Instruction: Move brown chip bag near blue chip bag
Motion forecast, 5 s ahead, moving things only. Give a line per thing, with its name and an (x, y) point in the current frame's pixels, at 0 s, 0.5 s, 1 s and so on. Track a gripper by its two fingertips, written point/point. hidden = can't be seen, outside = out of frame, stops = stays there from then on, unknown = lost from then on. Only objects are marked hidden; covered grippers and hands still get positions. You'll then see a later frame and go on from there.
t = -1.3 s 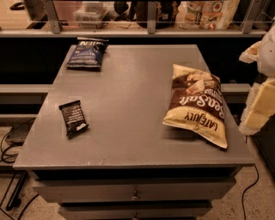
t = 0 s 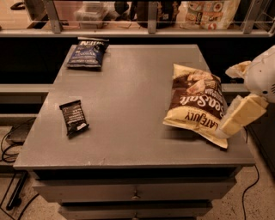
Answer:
brown chip bag: (197, 104) (197, 104) (196, 104) (195, 95) (186, 86) (165, 78) (136, 68) (126, 70) stops
robot gripper: (219, 135)/(226, 72) (198, 127)/(218, 74) (188, 123)/(209, 81) (190, 105)/(200, 85) (184, 81)/(187, 74) (163, 69)/(166, 63) (133, 55)/(136, 50) (123, 58)/(125, 52) (121, 61)/(124, 55) (124, 66)/(128, 55) (123, 76)/(130, 53)

